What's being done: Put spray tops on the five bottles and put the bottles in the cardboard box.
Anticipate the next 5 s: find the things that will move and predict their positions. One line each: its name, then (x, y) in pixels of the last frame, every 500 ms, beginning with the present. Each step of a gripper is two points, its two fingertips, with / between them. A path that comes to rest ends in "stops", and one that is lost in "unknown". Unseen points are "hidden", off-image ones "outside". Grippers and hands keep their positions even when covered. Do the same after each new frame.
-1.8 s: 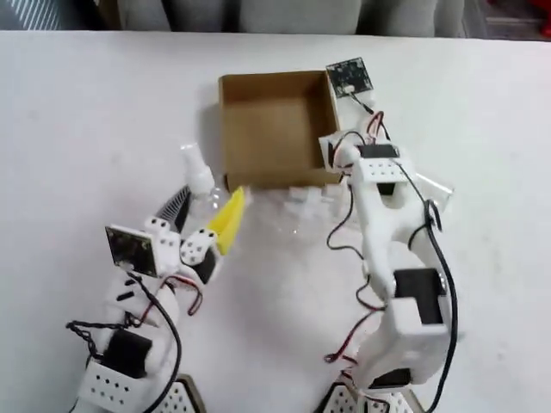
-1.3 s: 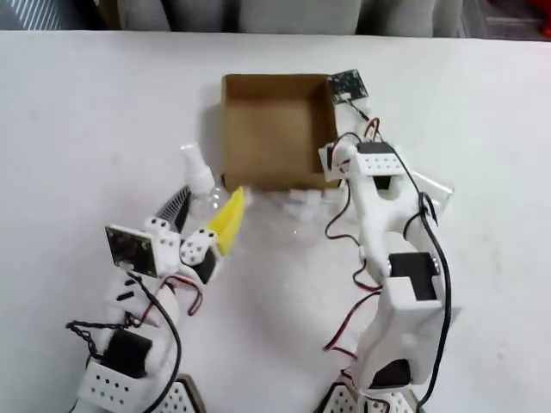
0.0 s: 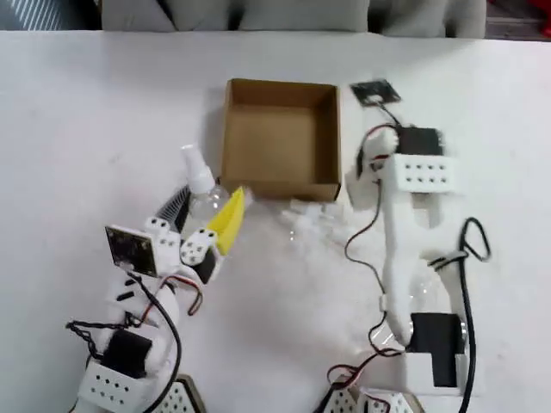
clear bottle with white spray top: (203, 192) (189, 184) (180, 151) (215, 78) (236, 66) (238, 62) (241, 69) (242, 74) stops
left gripper: (189, 186)/(242, 188) (171, 174)/(227, 173) (164, 136)/(224, 136) (200, 66)/(251, 70) (225, 54)/(266, 59) (225, 47)/(264, 51) (229, 54)/(266, 55) (231, 59)/(268, 63) stops
right gripper: (377, 179)/(400, 175) (389, 219)/(413, 215) (408, 258)/(432, 258) (411, 275)/(435, 275) (409, 275)/(433, 275) stops

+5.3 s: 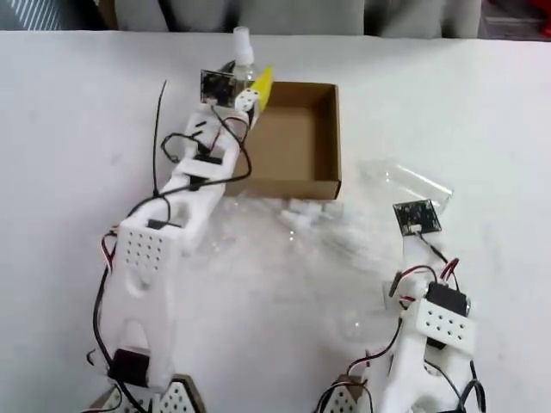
clear bottle with white spray top: (245, 76) (246, 87) stops
clear plastic bottle: (209, 216) (209, 216) (209, 216) (209, 216) (209, 216) (209, 216) (209, 216) (209, 216) (209, 216) (209, 216) (196, 220)
left gripper: (235, 60)/(271, 66) (226, 73)/(288, 92) (224, 71)/(296, 101) (220, 69)/(296, 103) (209, 73)/(290, 109) (183, 107)/(264, 138) (158, 150)/(216, 156) (156, 200)/(200, 184) (164, 211)/(218, 190) (171, 217)/(226, 194) (171, 232)/(215, 214)

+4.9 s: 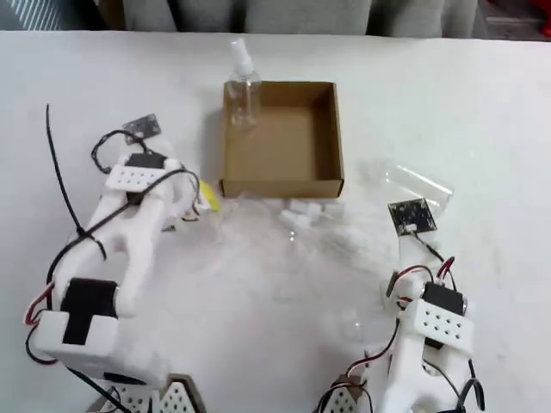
clear plastic bottle: (200, 219) (182, 226) (188, 223) (191, 221) (187, 223) (175, 226) (185, 219) (182, 213) (185, 211) (188, 209) (183, 216)
left gripper: (174, 229)/(218, 210) (160, 247)/(206, 229) (163, 233)/(206, 213) (165, 223)/(206, 202) (159, 232)/(201, 210) (146, 237)/(187, 211) (159, 230)/(197, 201) (160, 221)/(193, 197) (164, 218)/(197, 192) (167, 216)/(199, 189) (164, 217)/(196, 199)

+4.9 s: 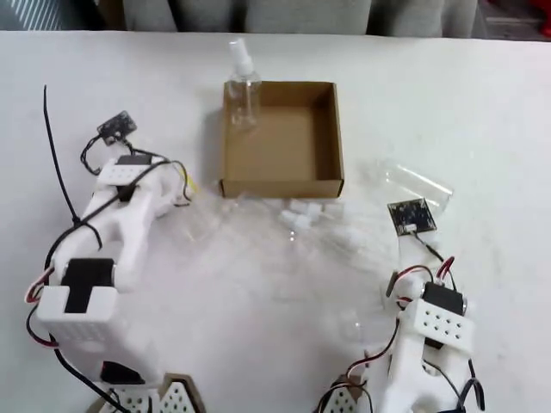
clear plastic bottle: (187, 211) (169, 237) (175, 245) (184, 247) (190, 247) (185, 244) (180, 241) (178, 238) (179, 223) stops
left gripper: (167, 215)/(196, 192) (153, 225)/(194, 226) (160, 230)/(202, 235) (162, 232)/(211, 236) (162, 231)/(216, 236) (163, 229)/(210, 233) (164, 228)/(204, 231) (164, 226)/(205, 230) (164, 212)/(205, 213) (165, 210)/(214, 205) (164, 211)/(213, 205)

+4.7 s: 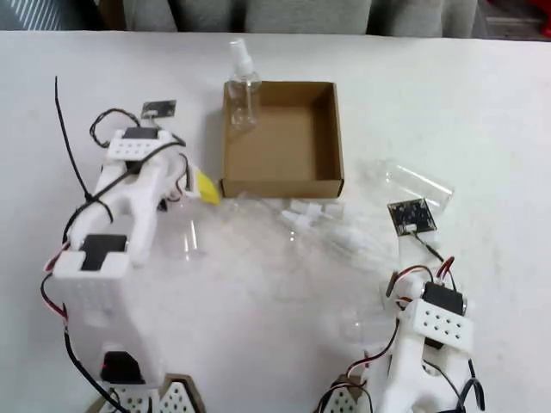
clear plastic bottle: (185, 221) (182, 224) (179, 226) (182, 226) (182, 226) (177, 229) (170, 225) (161, 206) (157, 186) (170, 196) (179, 207)
left gripper: (165, 210)/(218, 202) (163, 212)/(210, 206) (160, 214)/(202, 210) (160, 216)/(205, 212) (162, 219)/(206, 206) (161, 217)/(199, 209) (154, 212)/(193, 211) (143, 183)/(186, 182) (140, 162)/(184, 157) (157, 170)/(200, 171) (167, 183)/(209, 187)
right gripper: (403, 279)/(427, 274) (403, 279)/(427, 274) (403, 279)/(427, 274) (403, 279)/(427, 274) (403, 279)/(427, 274) (403, 279)/(427, 274) (403, 279)/(427, 274) (403, 279)/(427, 274) (403, 279)/(427, 274) (406, 269)/(430, 264) (386, 253)/(408, 242)

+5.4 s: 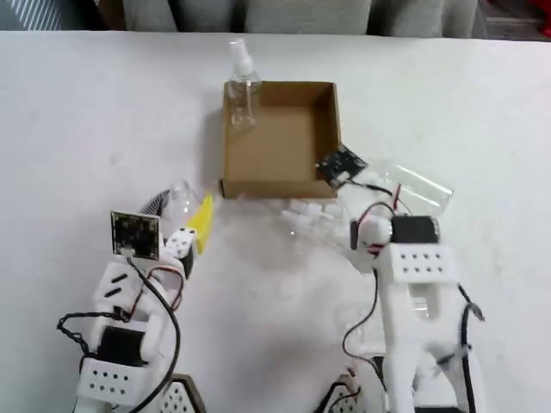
white spray top with tube: (351, 239) hidden (351, 239) (351, 239) (351, 239) (348, 239) hidden hidden hidden (240, 66) (217, 81)
right gripper: (361, 244)/(380, 230) (346, 255)/(361, 236) (350, 260)/(365, 240) (347, 253)/(361, 234) (344, 247)/(357, 227) (341, 246)/(350, 231) (344, 231)/(352, 220) (353, 204)/(365, 192) (285, 122)/(311, 114) (219, 59)/(256, 55) (195, 72)/(231, 71)

